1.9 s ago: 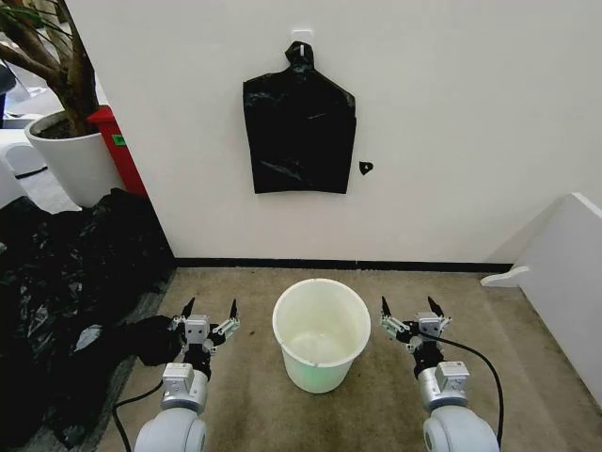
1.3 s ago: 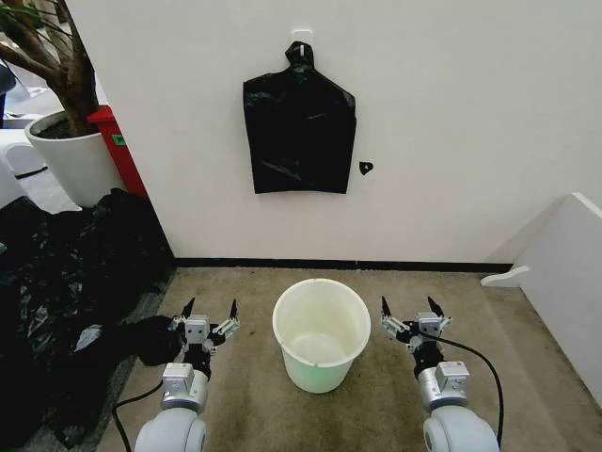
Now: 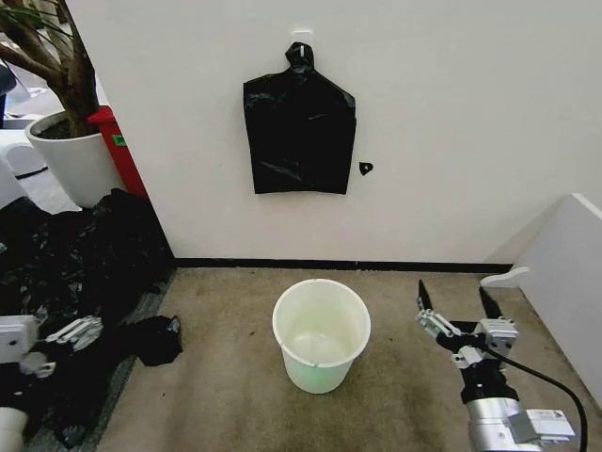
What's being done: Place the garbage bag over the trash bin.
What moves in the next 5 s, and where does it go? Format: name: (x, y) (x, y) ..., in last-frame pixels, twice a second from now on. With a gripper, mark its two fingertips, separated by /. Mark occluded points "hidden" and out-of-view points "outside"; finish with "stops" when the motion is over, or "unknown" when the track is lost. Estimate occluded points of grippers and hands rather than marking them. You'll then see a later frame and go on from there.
robot's left gripper: (20, 294)/(92, 291) (31, 288)/(99, 288) (50, 278)/(113, 280) (66, 247)/(127, 256) (50, 258)/(113, 264) (45, 265)/(109, 270) (43, 265)/(108, 271) stops
robot's right gripper: (478, 285)/(427, 282) (464, 276)/(420, 270) (422, 235)/(395, 224) (336, 161)/(326, 132) (307, 97)/(297, 57) (307, 78)/(296, 39) (312, 74)/(303, 36) (307, 71)/(299, 41) (305, 64)/(299, 45) (304, 60)/(303, 59) (300, 80)/(300, 80)

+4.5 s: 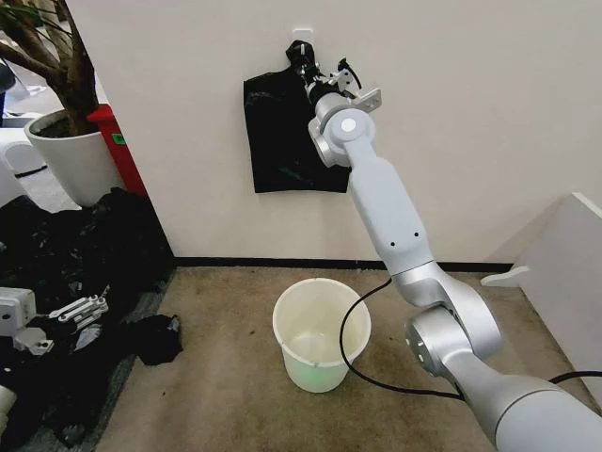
robot's left gripper: (40, 264)/(106, 270) (39, 264)/(105, 269) (32, 262)/(100, 267) (35, 263)/(102, 269) (30, 264)/(98, 269) (20, 264)/(91, 268) (19, 264)/(90, 268) (17, 264)/(89, 268) (15, 264)/(87, 269) (36, 255)/(103, 263) (47, 247)/(112, 255)
robot's right gripper: (304, 60)/(303, 59) (300, 80)/(300, 80) (286, 121)/(286, 121) (280, 151)/(280, 151) (291, 184)/(291, 184) (292, 212)/(292, 212) (291, 228)/(291, 228) (292, 194)/(292, 194) (278, 188)/(278, 188) (271, 196)/(271, 196) (265, 193)/(265, 193)

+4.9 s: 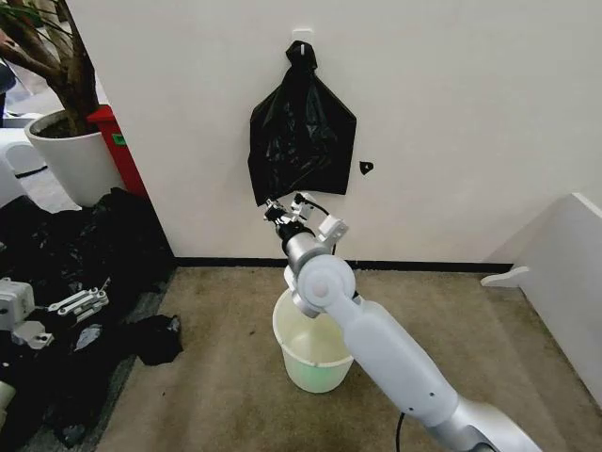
robot's left gripper: (40, 253)/(107, 261) (96, 208)/(150, 219) (126, 170)/(175, 186) (108, 166)/(157, 174) (112, 159)/(157, 159) (151, 137)/(191, 132) (206, 99)/(246, 94) (253, 65)/(297, 64) (266, 53)/(312, 57) (257, 114)/(297, 123) (267, 123)/(306, 134)
robot's right gripper: (267, 194)/(267, 194) (276, 195)/(276, 195) (277, 198)/(277, 198) (276, 195)/(276, 195) (276, 194)/(276, 194) (281, 194)/(280, 194) (281, 193)/(281, 193) (281, 194)/(281, 194) (280, 195)/(280, 195) (283, 200)/(283, 200) (284, 200)/(284, 200)

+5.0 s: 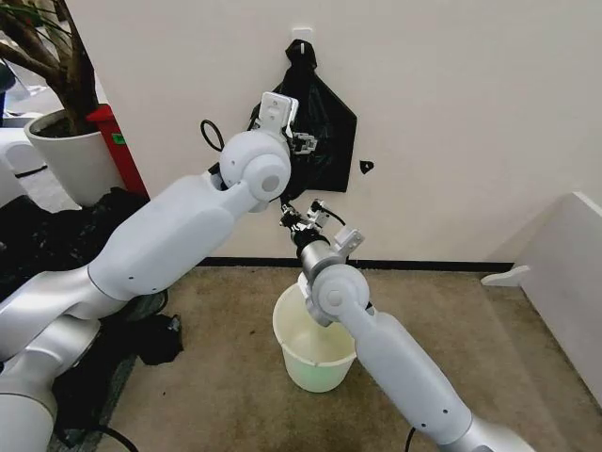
black garbage bag: (300, 135) (299, 135) (297, 134) (290, 134) (289, 131) (291, 129) (292, 128) (293, 127) (292, 126) (299, 133) (316, 198)
robot's left gripper: (267, 123)/(306, 134) (259, 131)/(295, 141) (247, 134)/(264, 137) (228, 130)/(228, 130) (240, 121)/(240, 121) (241, 105)/(241, 105) (247, 105)/(247, 105) (250, 102)/(250, 102) (245, 99)/(245, 99) (235, 122)/(235, 122) (273, 219)/(273, 219)
robot's right gripper: (284, 200)/(284, 200) (288, 201)/(288, 201) (292, 203)/(292, 203) (297, 202)/(297, 202) (302, 206)/(301, 205) (360, 197)/(344, 191) (353, 150)/(323, 134) (329, 137)/(305, 125) (324, 136)/(316, 132) (350, 136)/(350, 136) (376, 199)/(376, 199)

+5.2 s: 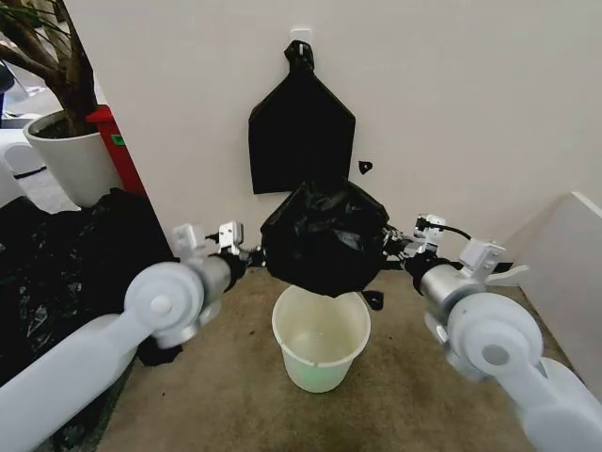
black garbage bag: (325, 238) (311, 281) (319, 311) (324, 319) (328, 313) (324, 325) (318, 350) (321, 345) (324, 341) stops
robot's left gripper: (270, 245)/(270, 245) (256, 286)/(256, 286) (271, 319)/(271, 319) (264, 333)/(264, 333) (277, 286)/(277, 286) (260, 336)/(260, 336) (252, 352)/(253, 352) (262, 338)/(262, 338) (271, 343)/(271, 343) (276, 327)/(276, 327) (272, 321)/(272, 321)
robot's right gripper: (382, 221)/(382, 221) (368, 254)/(368, 254) (380, 300)/(380, 300) (391, 308)/(391, 308) (389, 291)/(389, 290) (391, 318)/(390, 318) (385, 340)/(385, 340) (382, 333)/(382, 333) (383, 331)/(383, 331) (377, 322)/(377, 322) (379, 324)/(379, 324)

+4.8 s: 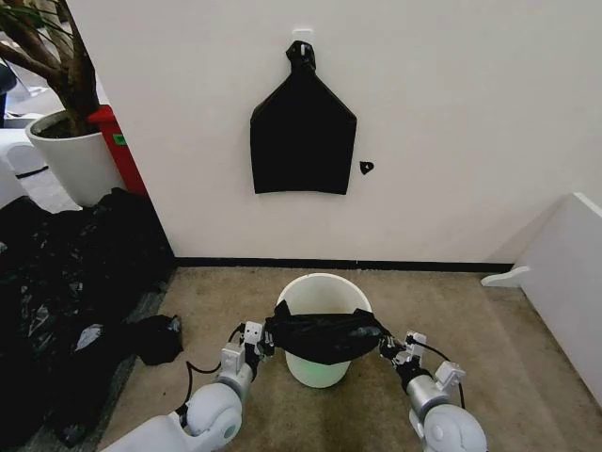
robot's left gripper: (271, 321)/(271, 321) (268, 323)/(274, 324) (246, 319)/(269, 325) (229, 312)/(262, 320) (227, 311)/(259, 316) (235, 321)/(266, 328) (237, 325)/(268, 336) (240, 329)/(270, 342) (236, 318)/(267, 329) (234, 318)/(266, 331) (224, 304)/(256, 319)
robot's right gripper: (378, 324)/(378, 324) (383, 325)/(378, 324) (402, 331)/(381, 327) (414, 333)/(385, 328) (415, 333)/(386, 328) (418, 337)/(390, 331) (420, 346)/(391, 342) (416, 342)/(387, 340) (422, 331)/(392, 332) (432, 338)/(400, 338) (427, 343)/(398, 337)

